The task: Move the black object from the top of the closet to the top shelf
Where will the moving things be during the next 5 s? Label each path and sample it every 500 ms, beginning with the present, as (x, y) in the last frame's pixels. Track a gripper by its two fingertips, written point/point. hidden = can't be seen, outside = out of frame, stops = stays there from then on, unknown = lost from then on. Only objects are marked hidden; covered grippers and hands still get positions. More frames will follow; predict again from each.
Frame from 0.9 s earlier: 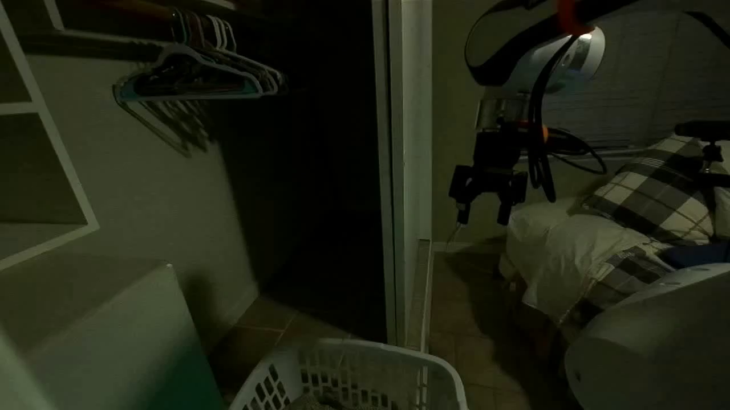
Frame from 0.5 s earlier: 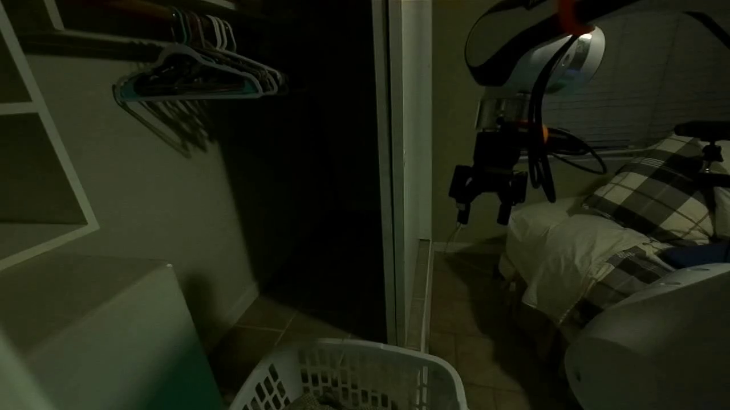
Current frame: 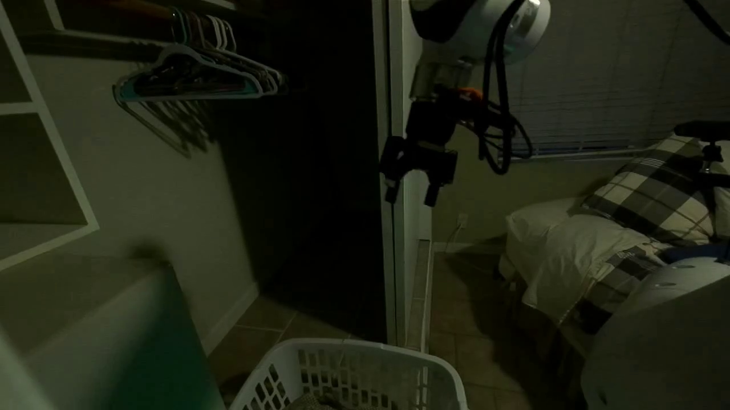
black robot gripper: (389, 203)/(429, 206) (241, 104)/(287, 126) (182, 71)/(232, 95) (129, 42)/(183, 67) (75, 14)/(135, 39) outside outside outside outside outside outside

